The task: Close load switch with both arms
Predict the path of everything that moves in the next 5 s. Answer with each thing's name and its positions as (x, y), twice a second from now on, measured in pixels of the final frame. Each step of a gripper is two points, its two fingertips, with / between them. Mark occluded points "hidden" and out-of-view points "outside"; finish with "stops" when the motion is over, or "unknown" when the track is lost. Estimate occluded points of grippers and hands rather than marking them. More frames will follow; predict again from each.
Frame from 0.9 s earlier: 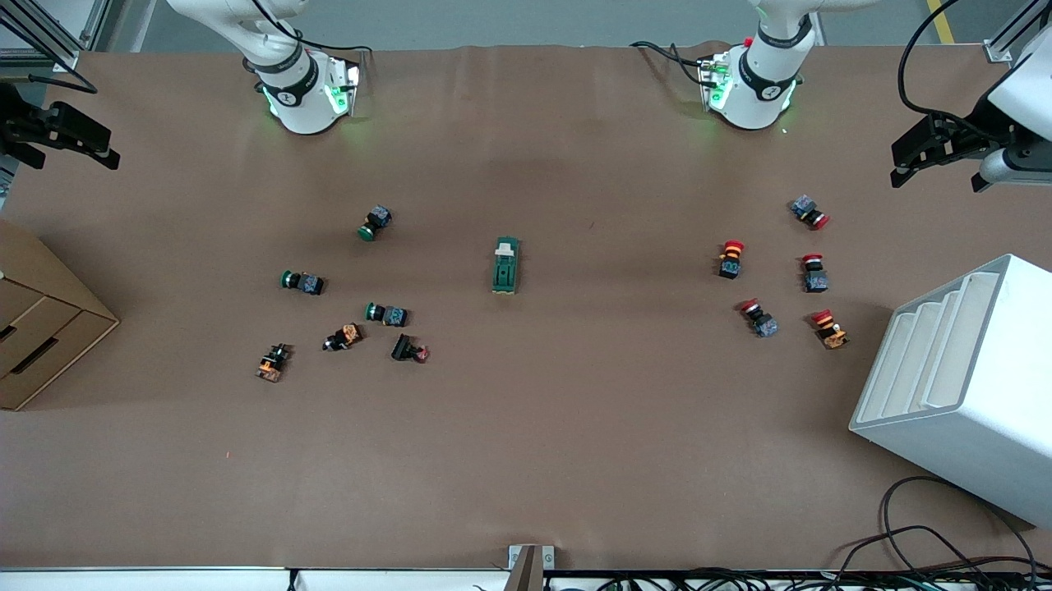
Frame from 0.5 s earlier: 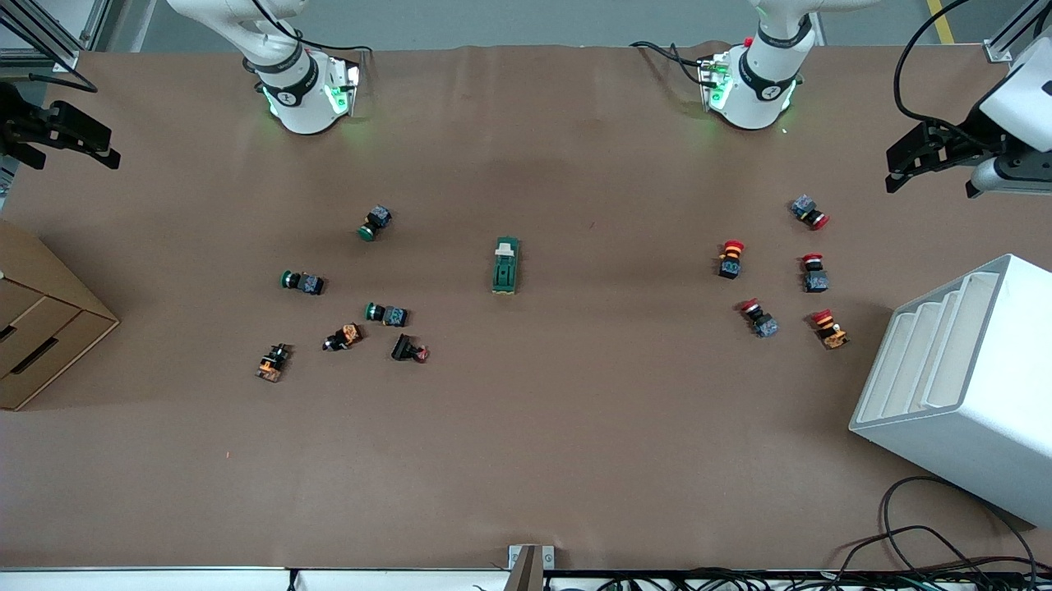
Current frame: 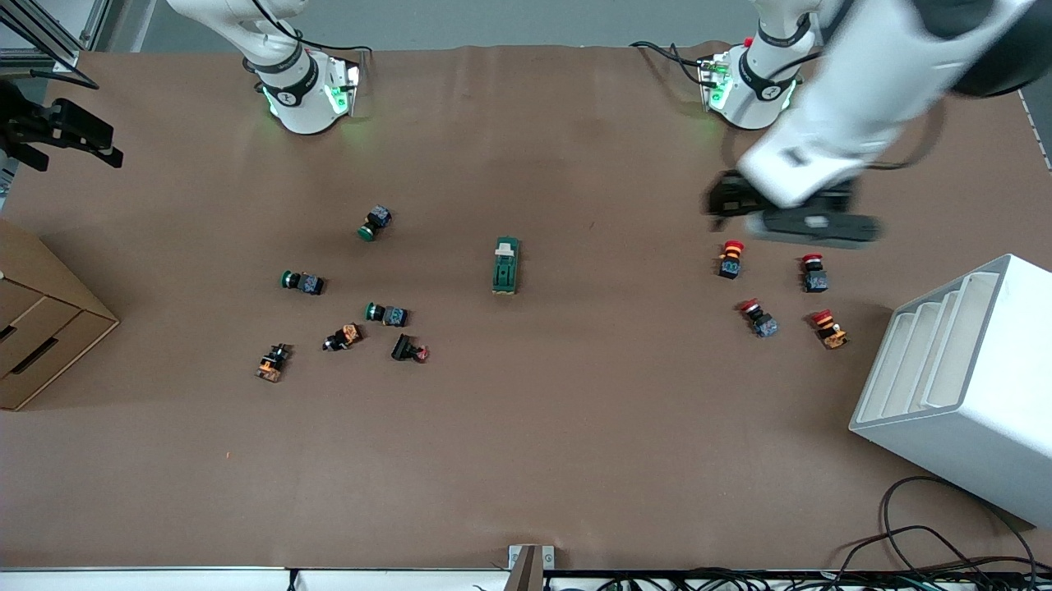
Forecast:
robot's left gripper: (723, 226)/(788, 233) (538, 218)/(593, 218) (485, 213)/(531, 206) (473, 205)/(515, 198) (485, 218)/(524, 214) (484, 228)/(523, 228) (492, 235)/(531, 236) (495, 236)/(533, 237) (495, 237)/(534, 238) (494, 242)/(534, 242) (495, 247)/(535, 247)
robot's right gripper: (49, 164)/(118, 161) (50, 178)/(119, 174) (97, 229)/(158, 235) (306, 236)/(351, 264) (415, 258)/(446, 294) (470, 259)/(494, 295) (489, 242)/(511, 276) (500, 242)/(521, 273) (503, 245)/(524, 276) (507, 256)/(526, 289) (512, 282)/(531, 315)

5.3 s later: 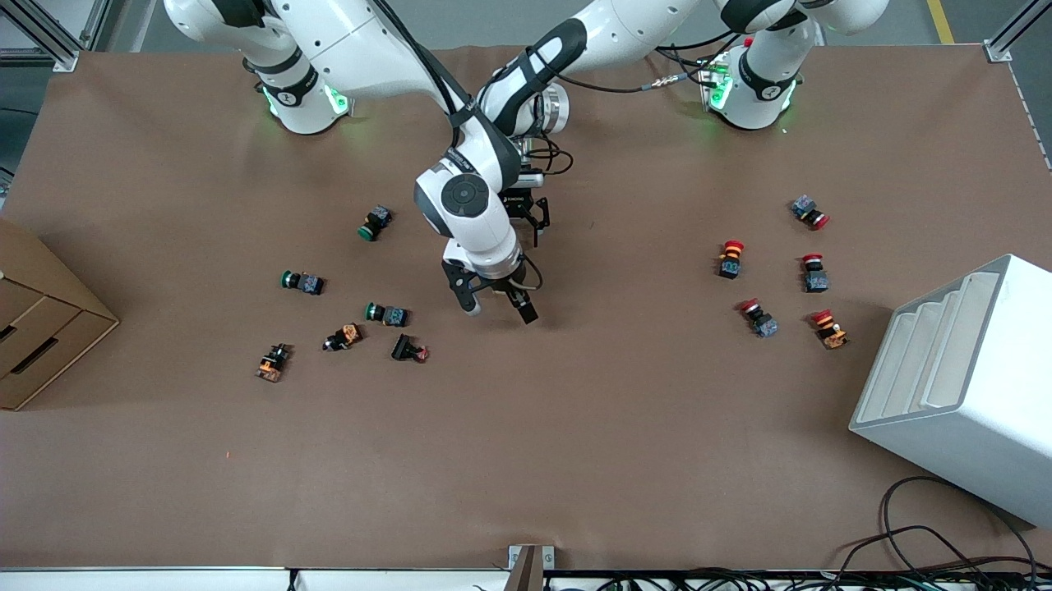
robot's left gripper: (495, 247)/(535, 247) (495, 247)/(535, 247) (495, 248)/(535, 247) (495, 248)/(534, 247) (492, 255)/(532, 254) (492, 271)/(533, 267) (498, 296)/(542, 286) (533, 311)/(583, 296) (664, 294)/(725, 276) (865, 256)/(937, 254) (912, 185)/(985, 188)
robot's right gripper: (511, 286)/(530, 319) (497, 289)/(517, 325) (411, 314)/(444, 350) (241, 309)/(291, 330) (86, 275)/(147, 279) (57, 251)/(122, 256) (47, 224)/(115, 227) (57, 191)/(124, 193) (49, 155)/(119, 157) (40, 156)/(110, 158) (35, 159)/(106, 160)

